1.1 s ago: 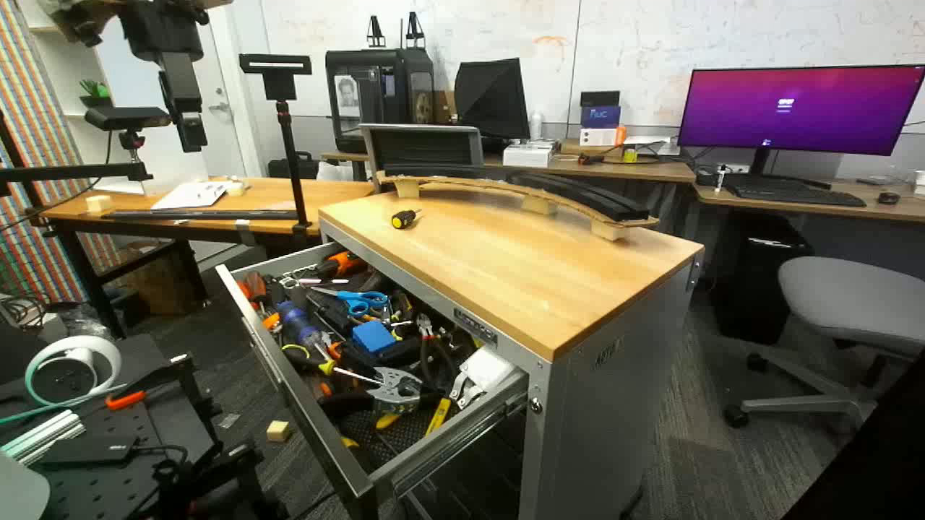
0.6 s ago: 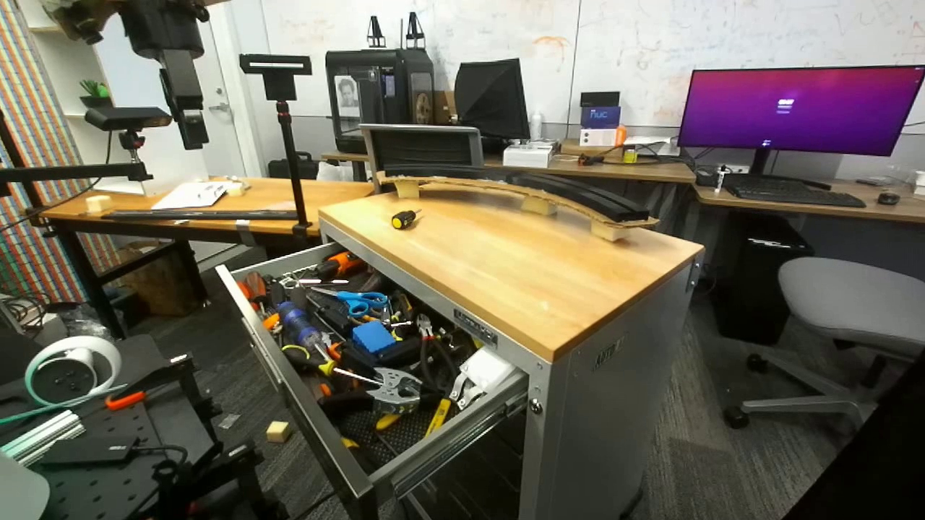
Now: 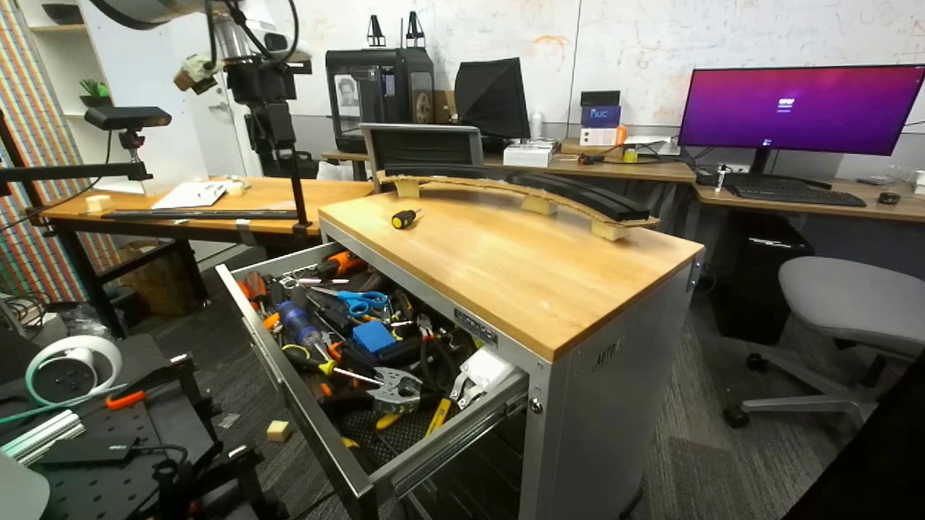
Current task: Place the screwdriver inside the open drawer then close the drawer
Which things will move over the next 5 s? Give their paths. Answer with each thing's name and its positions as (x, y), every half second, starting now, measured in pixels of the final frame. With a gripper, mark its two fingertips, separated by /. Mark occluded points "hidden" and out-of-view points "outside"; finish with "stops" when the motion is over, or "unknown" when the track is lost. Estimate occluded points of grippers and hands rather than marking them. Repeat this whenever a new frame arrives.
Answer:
black and yellow stubby screwdriver: (406, 218) (406, 218) (406, 218) (405, 218) (403, 218) (395, 222) (366, 227) (309, 253) (282, 281) stops
gripper: (289, 174)/(273, 176) (363, 193)/(341, 192) (394, 211)/(368, 208) (410, 213)/(382, 211) (407, 223)/(389, 221) (410, 227)/(400, 226) (372, 233)/(362, 231) (300, 249)/(290, 247) (291, 261)/(275, 258) (221, 292)/(210, 283) (185, 310)/(182, 304)

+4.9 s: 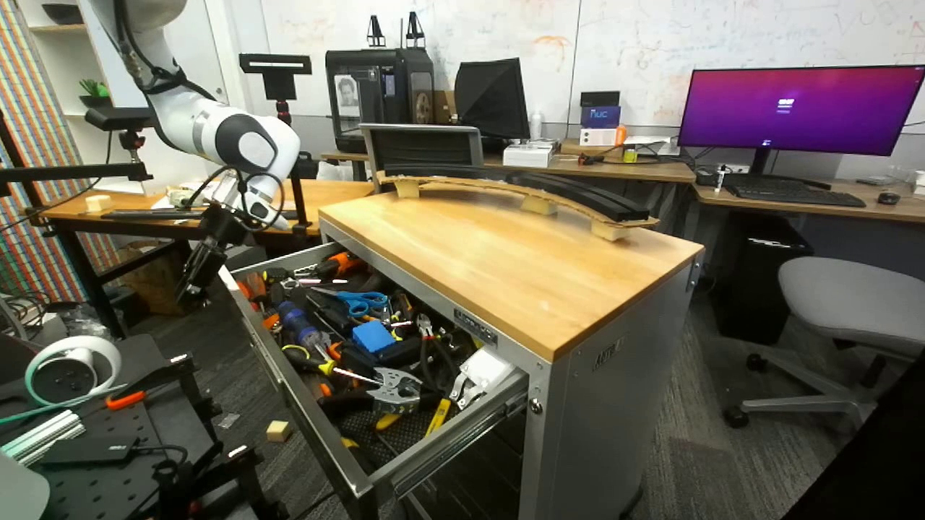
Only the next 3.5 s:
black and yellow stubby screwdriver: (280, 285) (286, 284) (311, 279) (338, 273) hidden hidden hidden hidden
metal tool drawer: (366, 354) (371, 353) (393, 345) (418, 332) (432, 325) (434, 322) stops
gripper: (186, 305)/(181, 297) (213, 314)/(212, 312) (252, 305)/(252, 304) (305, 287)/(305, 287) (342, 275)/(342, 275) (354, 268)/(354, 268) (345, 254)/(341, 257) (292, 203)/(274, 209)

